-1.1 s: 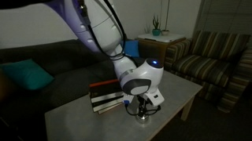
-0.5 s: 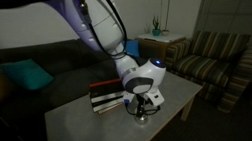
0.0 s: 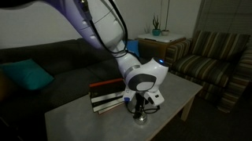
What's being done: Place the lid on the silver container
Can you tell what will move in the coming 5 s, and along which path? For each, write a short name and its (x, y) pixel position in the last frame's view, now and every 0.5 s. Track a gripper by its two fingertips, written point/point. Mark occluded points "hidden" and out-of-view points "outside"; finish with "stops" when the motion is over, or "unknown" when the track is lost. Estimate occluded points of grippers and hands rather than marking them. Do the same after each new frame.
gripper: (135, 118)/(137, 109) (137, 118)/(139, 109) (140, 116)/(141, 107) (141, 115)/(143, 106) (139, 115)/(141, 106) (138, 115)/(140, 106) (138, 115)/(141, 107) (138, 115)/(141, 107) (136, 117)/(140, 105) (136, 117)/(141, 105) (142, 117)/(147, 105)

